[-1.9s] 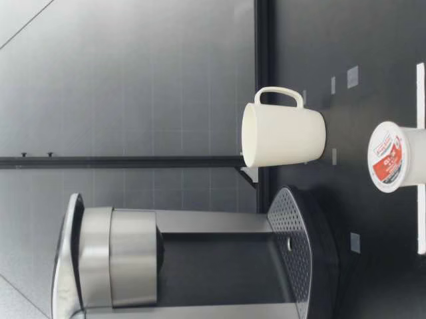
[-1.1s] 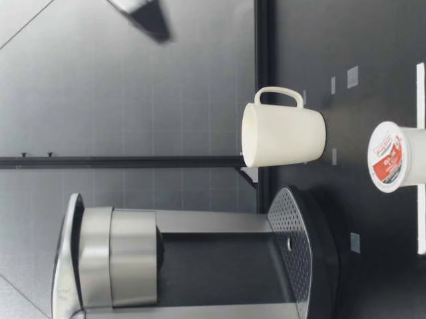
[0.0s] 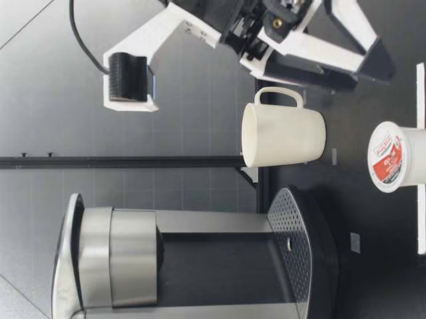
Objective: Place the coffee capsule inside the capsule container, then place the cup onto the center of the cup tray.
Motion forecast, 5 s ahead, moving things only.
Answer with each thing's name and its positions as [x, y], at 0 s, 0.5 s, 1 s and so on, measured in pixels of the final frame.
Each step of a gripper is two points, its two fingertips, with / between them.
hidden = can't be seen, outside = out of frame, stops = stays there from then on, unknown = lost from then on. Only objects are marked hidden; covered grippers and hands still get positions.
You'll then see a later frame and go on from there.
white coffee capsule with red label: [401, 157] [401, 157] [401, 157] [403, 157] [379, 156] [278, 147] [284, 130] [290, 113] [288, 116] [285, 118] [283, 121]
silver coffee machine lid with handle: [82, 259] [82, 259] [82, 259] [82, 259] [82, 259] [82, 259] [82, 259] [82, 259] [76, 259] [71, 259] [65, 259]
right gripper: [391, 76]/[353, 84] [414, 108]/[369, 114] [423, 136]/[378, 142] [422, 151]/[381, 156] [390, 155]/[359, 159] [263, 140]/[248, 144] [270, 124]/[254, 128] [278, 107]/[260, 112] [275, 109]/[258, 113] [273, 111]/[255, 115] [270, 113]/[253, 117]
left gripper: outside outside outside outside outside [87, 285]/[83, 283] [82, 256]/[77, 255] [77, 228]/[72, 227] [59, 236]/[54, 236] [42, 244]/[37, 244] [24, 253]/[19, 253]

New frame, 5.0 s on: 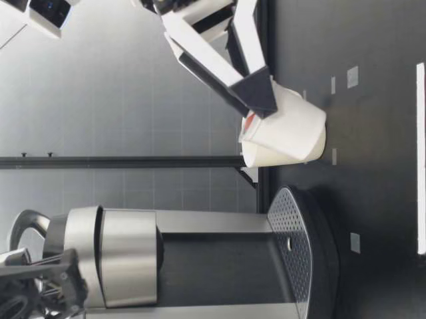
white coffee capsule with red label: [283, 121] [277, 129] [276, 139] [197, 158] [97, 178] [46, 193] [45, 209] [67, 221] [79, 226] [89, 230] [91, 231]
silver coffee machine lid with handle: [65, 259] [54, 261] [41, 265] [34, 267] stops
right gripper: [270, 113]/[253, 117] [264, 121]/[248, 125] [262, 132]/[247, 136] [181, 145]/[178, 143] [80, 163]/[88, 156] [31, 188]/[38, 180] [35, 211]/[39, 204] [60, 222]/[62, 215] [75, 232]/[76, 225] [70, 237]/[73, 225] [51, 215]/[55, 205]
left gripper: [24, 253]/[19, 253] [6, 259]/[5, 259] outside outside outside outside outside outside outside outside outside

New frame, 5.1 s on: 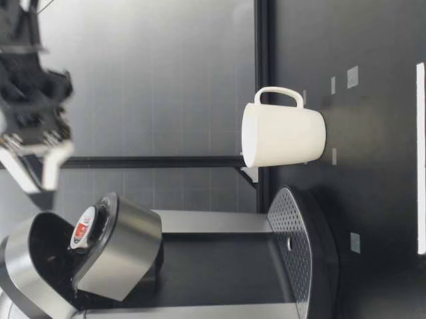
white coffee capsule with red label: [91, 231] [91, 231] [92, 233] [104, 246] hidden hidden hidden hidden hidden hidden hidden
silver coffee machine lid with handle: [33, 268] [33, 268] [36, 267] [51, 262] [70, 259] [82, 259] stops
right gripper: [46, 209]/[51, 201] [0, 123]/[0, 121] [0, 107]/[0, 105] [0, 94]/[0, 92] [0, 84]/[0, 82] [7, 75]/[8, 74] [41, 88]/[45, 83] [95, 89]/[97, 85] [161, 83]/[157, 84] [227, 77]/[218, 82] [248, 88]/[238, 92]
left gripper: outside outside outside outside [24, 258]/[20, 257] [43, 235]/[39, 233] [16, 258]/[12, 257] outside outside outside outside

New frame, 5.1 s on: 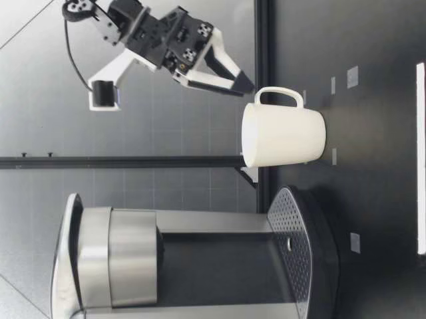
cream mug: [283, 132] [283, 132] [282, 134] [267, 164] [252, 194] [238, 224] [252, 231] [254, 235] [255, 239] stops
right gripper: [252, 90]/[242, 94] [272, 98]/[262, 100] [276, 104]/[273, 104] [263, 134]/[260, 134] [250, 163]/[248, 163] [238, 193]/[235, 193] [251, 201]/[248, 201] [252, 205]/[249, 203] [247, 207]/[241, 202] [201, 169]/[199, 165] [166, 137]/[167, 134]

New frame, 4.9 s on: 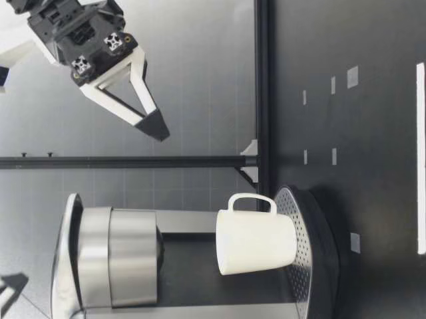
right gripper: [164, 138]/[166, 135] [166, 127]/[167, 125] [162, 119]/[163, 116] [160, 122]/[162, 119] [157, 125]/[159, 122] [157, 125]/[159, 123] [156, 126]/[158, 123] [159, 125]/[161, 122] [161, 125]/[163, 122] [161, 122]/[162, 120] [135, 115]/[140, 111]
left gripper: [27, 278]/[23, 275] [46, 258]/[43, 254] [54, 255]/[51, 252] [48, 254]/[45, 251] [41, 250]/[38, 247] [48, 244]/[45, 240] [55, 237]/[53, 233] [49, 234]/[46, 230] [43, 232]/[40, 228] [38, 230]/[35, 227] outside

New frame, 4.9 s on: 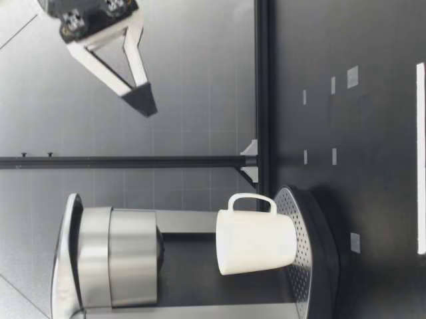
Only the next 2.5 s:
right gripper: [151, 115]/[154, 112] [71, 116]/[83, 110] [36, 116]/[51, 111] [11, 112]/[29, 107] [3, 110]/[21, 104] [1, 113]/[19, 107]

